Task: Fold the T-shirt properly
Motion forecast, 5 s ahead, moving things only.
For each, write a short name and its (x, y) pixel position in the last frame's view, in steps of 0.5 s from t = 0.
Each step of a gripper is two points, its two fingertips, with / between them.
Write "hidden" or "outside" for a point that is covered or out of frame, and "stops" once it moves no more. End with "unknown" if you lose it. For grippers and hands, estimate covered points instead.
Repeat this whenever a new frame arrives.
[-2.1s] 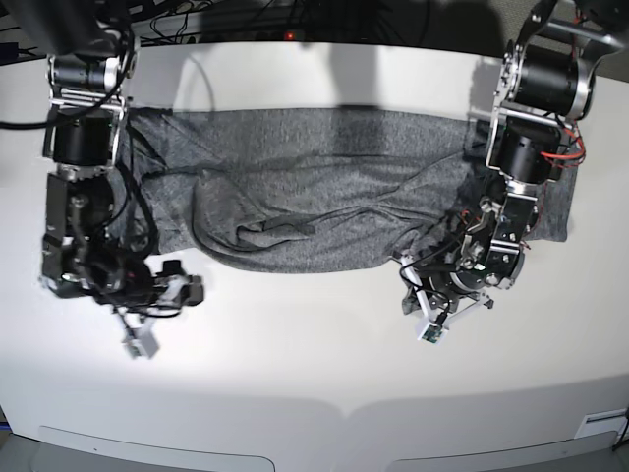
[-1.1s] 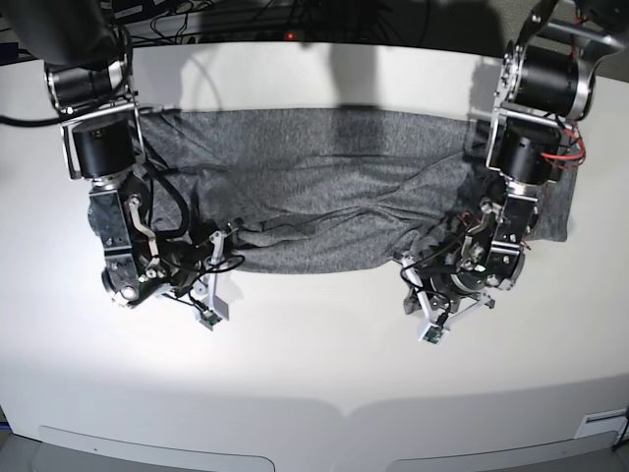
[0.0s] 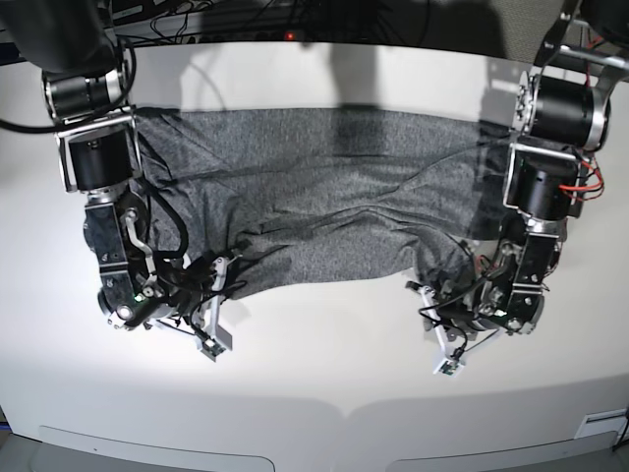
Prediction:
grey long-sleeved T-shirt: (327, 194) (325, 199) (328, 196) (332, 188) (332, 180) stops
robot's left gripper: (435, 317)/(433, 316) (490, 332)/(489, 332) (519, 304)/(518, 303) (526, 275)/(525, 274) (561, 221)/(561, 221) (541, 217)/(540, 217) (463, 261)/(450, 254) (381, 236)/(373, 219) (387, 225)/(380, 209) (386, 231)/(381, 215) (391, 222)/(386, 207)
robot's right gripper: (241, 299)/(240, 299) (226, 315)/(225, 316) (204, 314)/(204, 314) (183, 257)/(182, 258) (161, 244)/(161, 245) (182, 223)/(182, 224) (193, 215)/(193, 216) stops

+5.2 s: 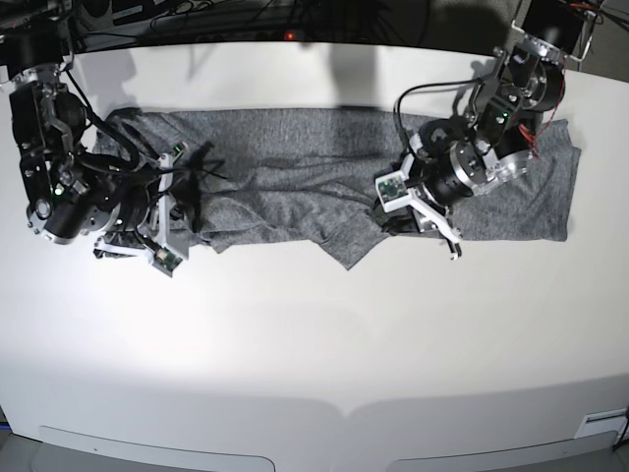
robot's left gripper: (386, 227)/(380, 212) (391, 229)/(386, 213) (399, 228)/(394, 213) (396, 221)/(391, 206) (399, 236)/(393, 221) (394, 233)/(387, 218) (393, 223)/(393, 222) (404, 254)/(404, 254) (404, 246)/(397, 229) (401, 222)/(399, 204) (383, 219)/(380, 201)

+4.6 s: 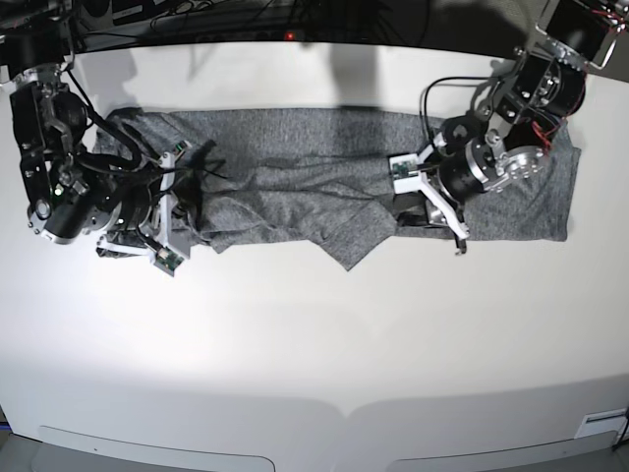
robot's left gripper: (401, 222)/(398, 205) (386, 217)/(383, 199) (385, 239)/(380, 222) (388, 236)/(383, 219) (397, 238)/(394, 228) (392, 242)/(388, 225) (394, 255)/(389, 238) (381, 241)/(381, 241) (395, 249)/(395, 249) (427, 261)/(427, 260) (516, 252)/(516, 251)

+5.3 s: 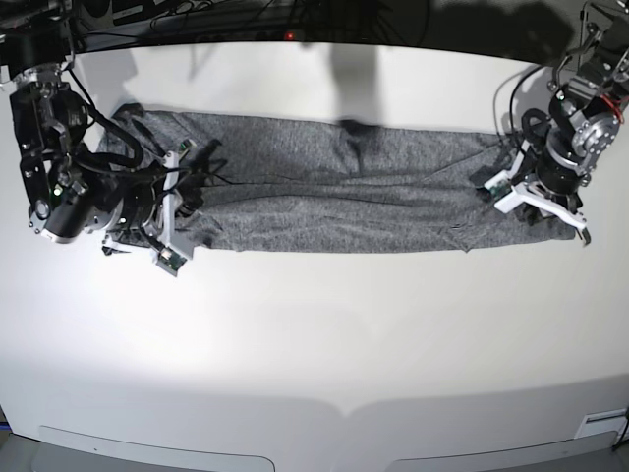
robot's left gripper: (531, 223)/(531, 223) (521, 228)/(521, 228) (508, 227)/(508, 227) (535, 256)/(535, 256) (587, 179)/(587, 179) (547, 132)/(547, 132) (574, 115)/(574, 115) (521, 115)/(521, 115) (549, 147)/(549, 147) (554, 167)/(554, 167) (558, 203)/(558, 203)
robot's right gripper: (202, 212)/(201, 213) (187, 199)/(187, 200) (223, 181)/(207, 205) (287, 228)/(268, 251) (295, 241)/(274, 263) stops

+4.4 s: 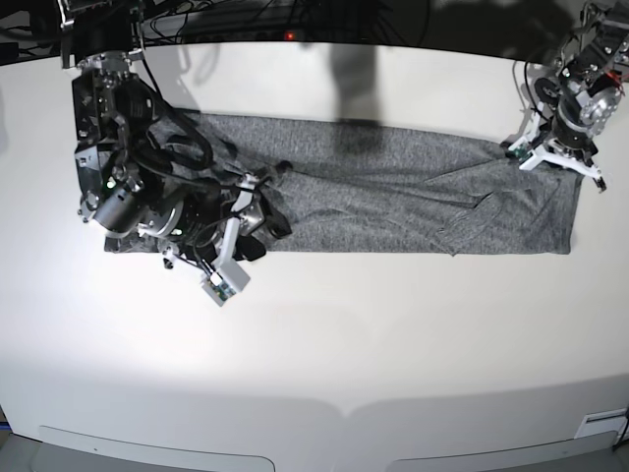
robot's left gripper: (553, 162)/(553, 162) (562, 202)/(562, 202) (535, 204)/(535, 204) (579, 251)/(579, 251) (583, 275)/(583, 275) (530, 257)/(530, 257) (614, 330)/(614, 330) outside outside outside outside/(621, 325)
robot's right gripper: (292, 239)/(271, 260) (292, 239)/(271, 260) (292, 238)/(271, 260) (292, 238)/(271, 260) (231, 302)/(206, 317) (80, 248)/(57, 247) (84, 237)/(63, 235) stops

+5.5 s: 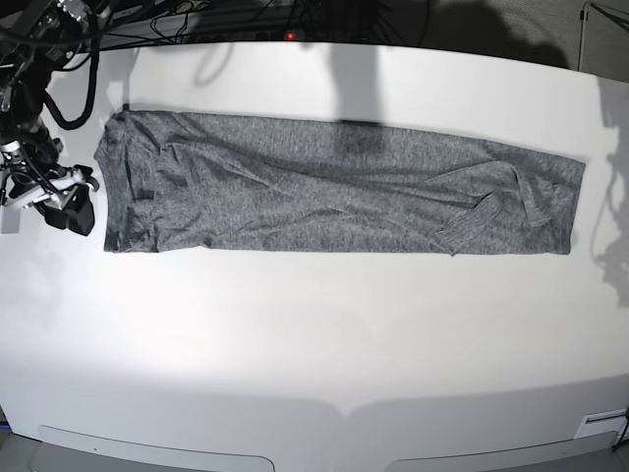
grey long-sleeved T-shirt: (328, 189) (328, 189) (328, 189) (328, 189) (328, 189) (327, 189) (325, 189) (323, 189) (303, 188) (283, 186) (275, 186)
robot's left gripper: outside outside (604, 239)/(578, 238) (582, 212)/(556, 204) (563, 201)/(540, 198) (551, 196)/(530, 194) (543, 204)/(541, 204) (540, 205)/(538, 205) (476, 211)/(474, 210) (378, 203)/(377, 203) (360, 209)/(351, 202)

